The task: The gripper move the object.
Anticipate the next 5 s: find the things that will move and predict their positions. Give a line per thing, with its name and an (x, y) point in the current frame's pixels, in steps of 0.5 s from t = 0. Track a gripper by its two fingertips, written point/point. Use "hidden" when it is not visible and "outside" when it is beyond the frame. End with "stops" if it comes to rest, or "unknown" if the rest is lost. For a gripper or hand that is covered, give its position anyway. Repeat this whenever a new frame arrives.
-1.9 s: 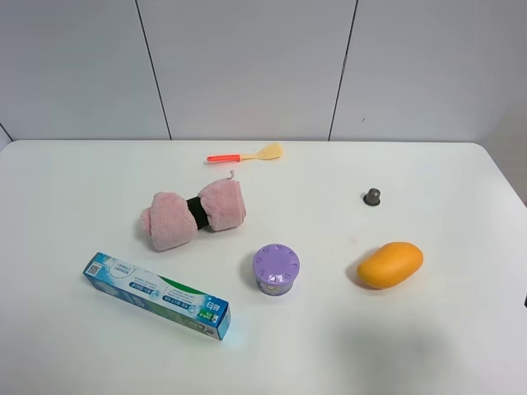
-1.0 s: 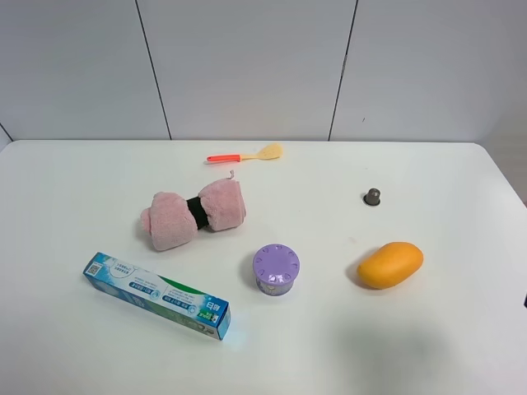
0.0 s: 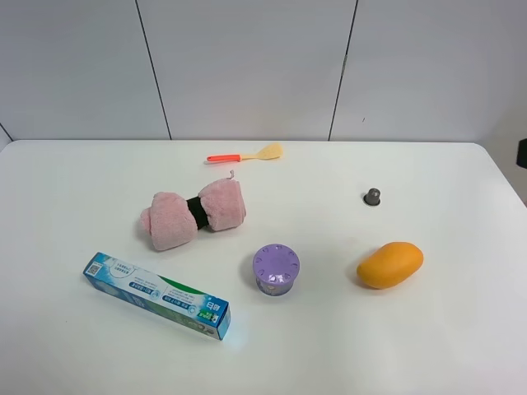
purple lidded round container: (276, 269) (276, 269) (276, 269) (276, 269) (276, 269) (276, 269) (276, 269) (276, 269) (277, 269) (296, 244) (364, 191)
black robot gripper: outside (337, 180)/(394, 138) (294, 218)/(351, 172) (256, 262)/(314, 213) (247, 275)/(305, 229) (254, 279)/(310, 237) (252, 285)/(309, 245) (253, 293)/(309, 254) (260, 290)/(298, 263) (278, 262)/(318, 238) (341, 201)/(388, 186)

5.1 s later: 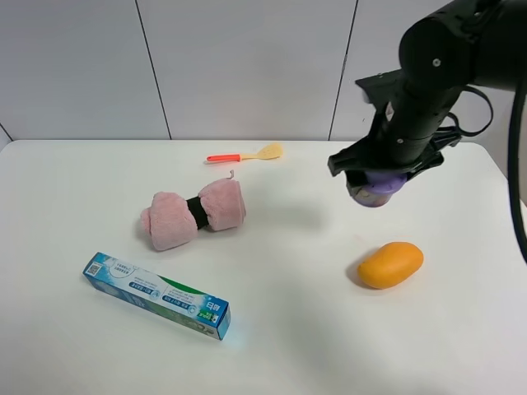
purple lidded round container: (376, 182) (409, 162) (399, 145) (381, 155) (376, 164) stops
black robot gripper: (353, 190)/(401, 177) (387, 167)/(433, 161) (378, 150)/(420, 146) (363, 160)/(401, 157) (357, 169)/(396, 167) (353, 169)/(400, 168) (359, 157)/(411, 155) (368, 98)/(431, 98) (382, 20)/(453, 28) outside outside

